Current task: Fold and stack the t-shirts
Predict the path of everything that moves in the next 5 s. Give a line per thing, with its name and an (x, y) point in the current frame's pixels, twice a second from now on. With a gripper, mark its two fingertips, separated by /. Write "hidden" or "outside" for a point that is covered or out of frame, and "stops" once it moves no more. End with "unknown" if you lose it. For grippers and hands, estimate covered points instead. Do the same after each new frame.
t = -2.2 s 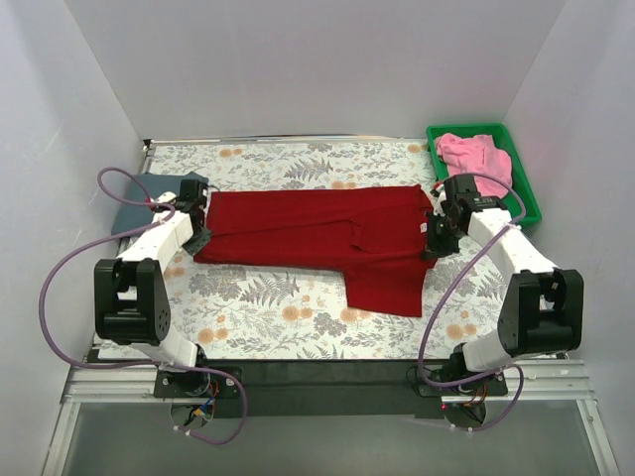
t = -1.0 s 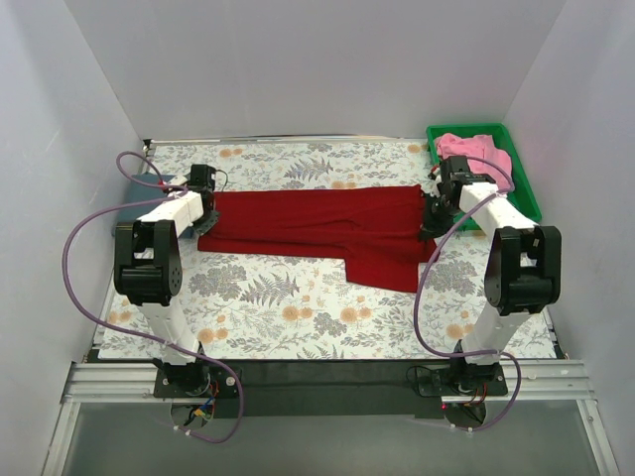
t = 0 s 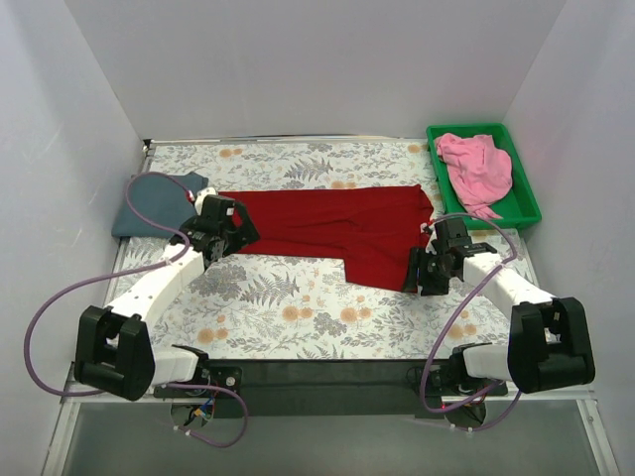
red t-shirt: (330, 230) (327, 227) (324, 223) (324, 223) (325, 222) (325, 223) (325, 223) (329, 240) (331, 251) stops
robot's left gripper: (220, 251)/(253, 235) (234, 272)/(264, 260) (236, 272)/(266, 261) (236, 273)/(266, 262) (236, 273)/(266, 263) (236, 273)/(265, 262) (219, 242)/(239, 228) (211, 248)/(230, 233) (205, 286)/(224, 269) (209, 276)/(231, 253) (226, 273)/(246, 249)
robot's right gripper: (403, 289)/(420, 292) (404, 283)/(408, 284) (395, 213)/(396, 213) (395, 189)/(396, 190) (398, 182)/(400, 182) (398, 185)/(411, 190) (410, 227)/(421, 230) (420, 251)/(430, 256) (434, 271)/(445, 278) (402, 245)/(419, 244) (332, 254)/(344, 237)

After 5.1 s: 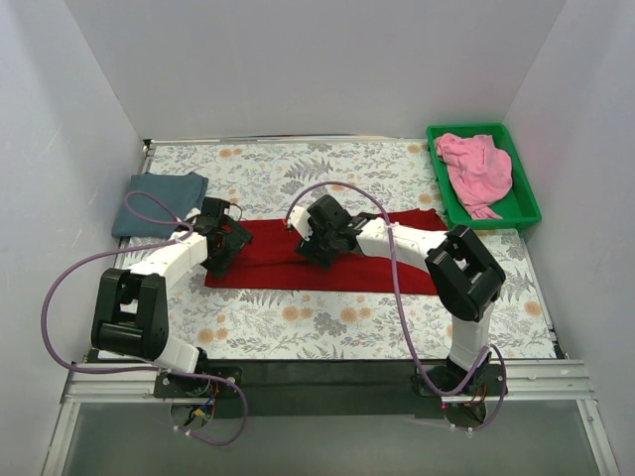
robot's left gripper: (229, 268)/(248, 244) (228, 267)/(247, 243) (227, 256)/(247, 232) (223, 252)/(242, 231) (211, 245)/(236, 222) (226, 267)/(257, 254) (229, 269)/(261, 259) stops
robot's right gripper: (317, 261)/(325, 242) (316, 250)/(326, 233) (324, 238)/(336, 226) (362, 211)/(378, 203) (385, 218)/(395, 217) (376, 222)/(386, 221) (379, 223)/(381, 223) (377, 219)/(386, 218) (352, 226)/(363, 224) (356, 232)/(366, 230) (364, 232)/(365, 231)

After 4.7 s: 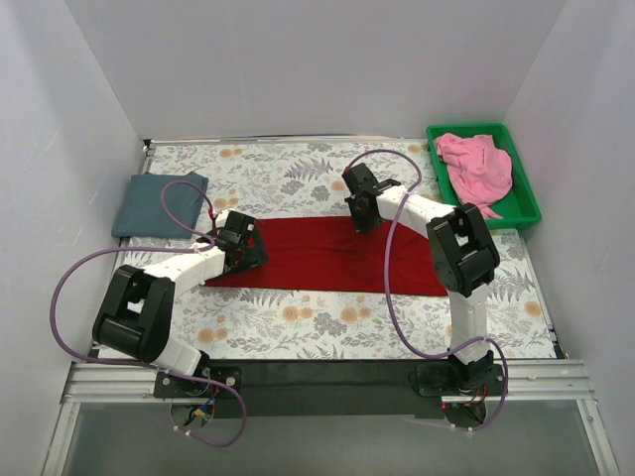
red t-shirt: (331, 255) (331, 255) (331, 255) (331, 255) (331, 256) (331, 257) (329, 258) (327, 258) (325, 259) (317, 246) (309, 236)
robot's left gripper: (227, 271)/(259, 260) (227, 271)/(259, 260) (228, 271)/(259, 260) (227, 271)/(259, 260) (226, 271)/(257, 258) (224, 271)/(255, 258) (223, 272)/(253, 258) (219, 275)/(250, 260) (224, 247)/(253, 232) (223, 254)/(249, 237) (237, 287)/(258, 262)
robot's right gripper: (363, 230)/(365, 230) (363, 213)/(365, 212) (354, 215)/(365, 214) (408, 249)/(419, 249) (440, 275)/(449, 281) (425, 219)/(434, 221) (411, 221)/(419, 223) (424, 224)/(434, 226) (400, 253)/(415, 257) (395, 269)/(410, 273) (390, 185)/(405, 184)

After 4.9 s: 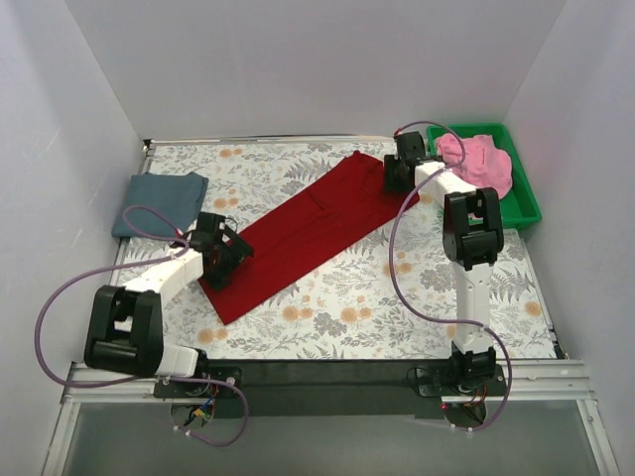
red t-shirt: (310, 234) (309, 245) (316, 243) (328, 241) (328, 241) (328, 241) (328, 241) (327, 242) (321, 247) (328, 238) (335, 230)
robot's left gripper: (232, 281)/(253, 257) (244, 292)/(269, 267) (228, 284)/(255, 260) (220, 295)/(247, 270) (214, 306)/(242, 285) (215, 306)/(241, 288) (216, 305)/(240, 289) (218, 303)/(240, 289) (229, 292)/(232, 290) (222, 261)/(224, 259) (264, 221)/(266, 219)
robot's right gripper: (388, 190)/(403, 190) (377, 204)/(392, 202) (360, 223)/(374, 221) (398, 209)/(413, 208) (314, 272)/(325, 259) (284, 338)/(290, 317) (277, 342)/(282, 322) (276, 331)/(276, 329) (273, 336)/(274, 335) (267, 318)/(267, 317) (315, 265)/(316, 264)

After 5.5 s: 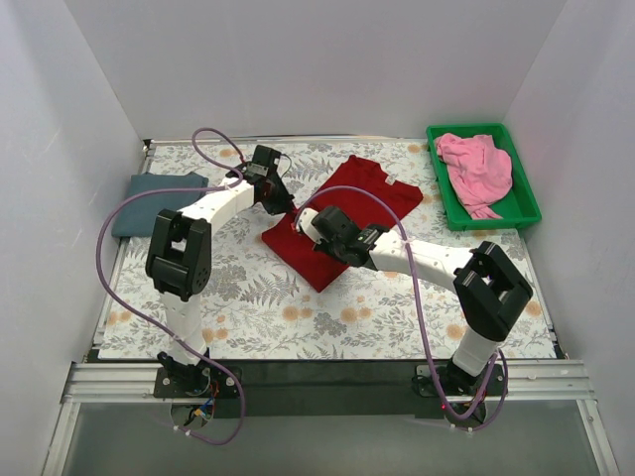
red t-shirt: (342, 221) (343, 221) (343, 221) (343, 222) (343, 222) (343, 222) (343, 222) (343, 223) (341, 229) (335, 247) (335, 247)
robot's left gripper: (289, 209)/(292, 208) (297, 207)/(299, 206) (302, 203)/(306, 201) (294, 201)/(309, 196) (269, 225)/(294, 215) (272, 244)/(288, 238) (296, 300)/(315, 292) (267, 237)/(287, 230) (278, 248)/(283, 247) (281, 299)/(304, 289) (290, 245)/(308, 242)
robot's right gripper: (342, 246)/(343, 245) (348, 246)/(348, 244) (352, 245)/(354, 243) (358, 250)/(361, 246) (384, 237)/(393, 231) (376, 238)/(386, 233) (388, 252)/(398, 250) (379, 261)/(388, 258) (383, 265)/(392, 262) (382, 265)/(392, 262) (381, 246)/(389, 244)

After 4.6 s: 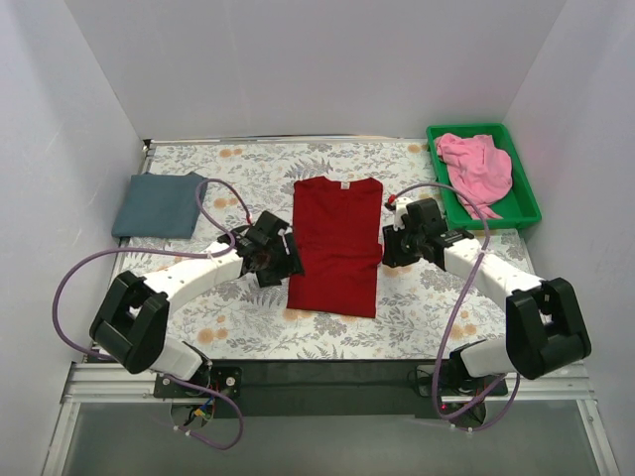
robot's left gripper: (281, 282)/(303, 274) (291, 242)/(309, 240) (298, 236)/(312, 236) (306, 238)/(316, 238) (304, 239)/(307, 239) (293, 232)/(296, 231) (292, 230)/(301, 230) (289, 244)/(311, 240) (291, 291)/(299, 289) (272, 303)/(295, 296) (282, 306)/(303, 301)
robot's right gripper: (383, 260)/(392, 258) (379, 247)/(387, 246) (373, 249)/(381, 248) (373, 248)/(375, 247) (372, 240)/(373, 240) (368, 225)/(369, 225) (371, 230)/(373, 230) (358, 242)/(366, 240) (360, 300)/(365, 299) (373, 304)/(380, 303) (374, 308)/(389, 306)

